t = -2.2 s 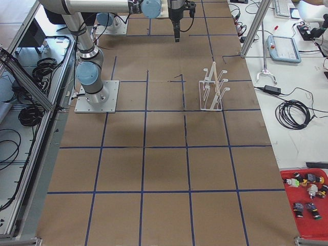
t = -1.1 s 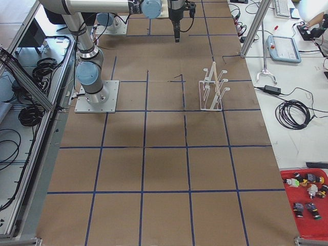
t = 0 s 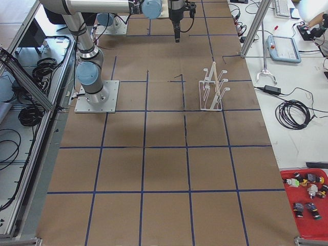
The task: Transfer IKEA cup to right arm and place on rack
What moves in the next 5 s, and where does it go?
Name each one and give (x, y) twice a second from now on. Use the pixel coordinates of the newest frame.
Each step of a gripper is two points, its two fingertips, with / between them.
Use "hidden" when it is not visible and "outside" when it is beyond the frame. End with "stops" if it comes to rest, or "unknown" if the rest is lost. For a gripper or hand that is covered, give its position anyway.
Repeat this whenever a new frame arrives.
robot's left gripper: outside outside outside outside (174, 1)/(174, 7) (173, 7)/(174, 12) (173, 8)/(173, 12) (174, 9)/(174, 9) outside outside outside
robot's right gripper: (177, 31)/(177, 42) (177, 32)/(178, 42) (178, 32)/(178, 42) (178, 33)/(179, 43) (186, 26)/(187, 38) (193, 18)/(192, 32) (195, 11)/(191, 27) (191, 8)/(187, 24) (187, 6)/(183, 20) (185, 7)/(181, 21) (184, 10)/(180, 23)

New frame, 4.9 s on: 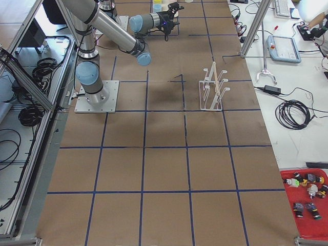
white cup: (188, 0) (193, 2) (197, 5) (190, 8) (184, 12) (181, 14) stops
robot's left gripper: outside outside (193, 4)/(193, 4) (183, 11)/(183, 11) (178, 12)/(178, 12) stops
robot's right gripper: (184, 9)/(180, 23) (184, 11)/(179, 24) (183, 12)/(179, 25) (184, 14)/(179, 25) (185, 17)/(178, 27) (186, 15)/(179, 26) (185, 15)/(178, 25) (187, 14)/(179, 24) stops

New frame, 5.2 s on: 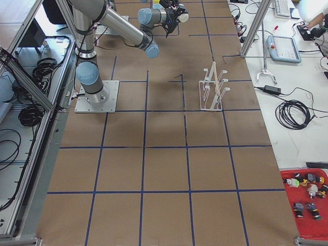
white cup: (182, 14) (186, 18) (193, 23) (204, 31) (215, 40) (226, 50) (229, 58) (226, 63) (224, 68) (223, 71) (223, 75)
robot's left gripper: (178, 13)/(176, 13) (182, 10)/(172, 11) (187, 2)/(180, 3) outside/(192, 1) outside/(191, 2) outside outside outside outside outside (157, 4)/(156, 9)
robot's right gripper: (187, 13)/(182, 21) (188, 13)/(183, 20) (198, 19)/(193, 28) (211, 28)/(209, 40) (220, 35)/(219, 46) (232, 43)/(233, 53) (233, 54)/(234, 63) (231, 59)/(232, 69) (227, 61)/(228, 70) (227, 59)/(227, 71) (228, 52)/(229, 64)

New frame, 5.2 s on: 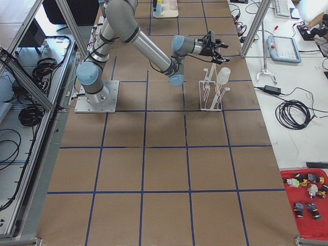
light blue cup: (157, 10) hidden hidden hidden hidden hidden hidden hidden (190, 8) (188, 9) (187, 11)
robot's left gripper: (156, 6)/(155, 12) (155, 8)/(154, 13) (156, 8)/(156, 12) (162, 5)/(162, 5) outside outside outside outside (186, 7)/(185, 7) (181, 10)/(181, 10) (180, 11)/(179, 11)
robot's right gripper: (228, 46)/(229, 59) (221, 22)/(224, 35) (206, 8)/(209, 22) (201, 9)/(199, 25) (196, 10)/(193, 26) (191, 12)/(187, 28) (190, 13)/(186, 28) (190, 13)/(185, 27) (190, 14)/(185, 26) (188, 13)/(182, 25) (185, 13)/(178, 24)

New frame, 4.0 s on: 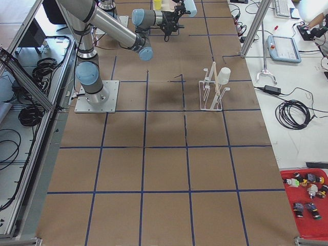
light blue cup: (190, 8) (188, 9) (187, 11) (185, 12) (185, 12) (185, 13) (185, 13) (185, 13) (187, 14) (191, 16) (202, 28)
robot's left gripper: (185, 7)/(185, 7) (181, 10)/(181, 10) (180, 11)/(179, 11) (180, 11)/(179, 11) (180, 11)/(180, 11) (180, 11)/(180, 12) (180, 11)/(180, 11) (181, 11)/(180, 11) (184, 9)/(175, 9) (188, 1)/(179, 2) outside
robot's right gripper: (190, 14)/(185, 26) (188, 13)/(182, 25) (185, 13)/(178, 24) (185, 13)/(177, 23) (187, 11)/(179, 20) (189, 11)/(181, 20) (190, 11)/(183, 19) (189, 12)/(183, 19) (189, 12)/(183, 19) (196, 14)/(190, 21) (212, 26)/(207, 36)

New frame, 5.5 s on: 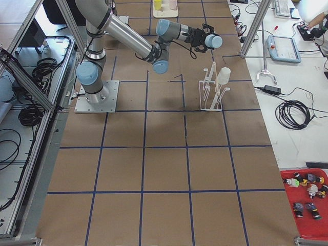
light blue cup: (213, 42) (218, 55) (224, 67) (230, 79) (232, 85) (231, 85) (229, 85) (226, 90) (224, 93) stops
robot's right gripper: (218, 35)/(214, 47) (223, 50)/(220, 61) (232, 65)/(230, 75) (236, 78)/(234, 87) (235, 80)/(234, 90) (233, 81)/(231, 91) (231, 80)/(231, 89) (230, 76)/(229, 89) (232, 71)/(231, 83) (232, 53)/(232, 66) (224, 40)/(224, 52)

